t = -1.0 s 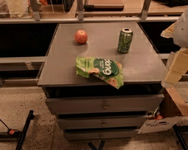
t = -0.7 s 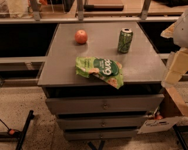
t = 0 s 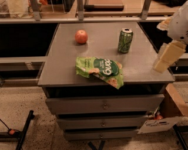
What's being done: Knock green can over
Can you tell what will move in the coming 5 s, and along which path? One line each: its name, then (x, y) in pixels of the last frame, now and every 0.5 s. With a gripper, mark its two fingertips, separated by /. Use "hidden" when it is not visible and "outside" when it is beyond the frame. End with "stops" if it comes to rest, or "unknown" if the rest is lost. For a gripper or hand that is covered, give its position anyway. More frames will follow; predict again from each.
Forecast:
green soda can: (125, 41) (125, 41) (125, 41) (125, 41) (125, 41) (125, 41) (125, 41) (125, 40) (126, 39) (121, 33) (121, 28)
robot gripper with yellow fingers: (155, 72)/(157, 27) (141, 57)/(152, 20) (130, 44)/(146, 19) (124, 44)/(140, 23) (119, 44)/(134, 27) (116, 46)/(129, 29) (114, 48)/(123, 32) (114, 48)/(122, 35) (114, 46)/(120, 38) (112, 41)/(116, 33) (115, 39)/(117, 30)

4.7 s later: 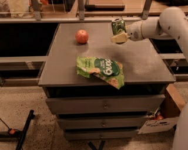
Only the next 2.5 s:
green soda can: (119, 31) (122, 27) (126, 30) (130, 36) (127, 39) (124, 39)
robot gripper with yellow fingers: (112, 40)/(115, 32) (116, 38)/(118, 30) (123, 42)/(123, 32) (131, 47)/(130, 37) (131, 49)/(127, 39) (128, 50)/(123, 38)

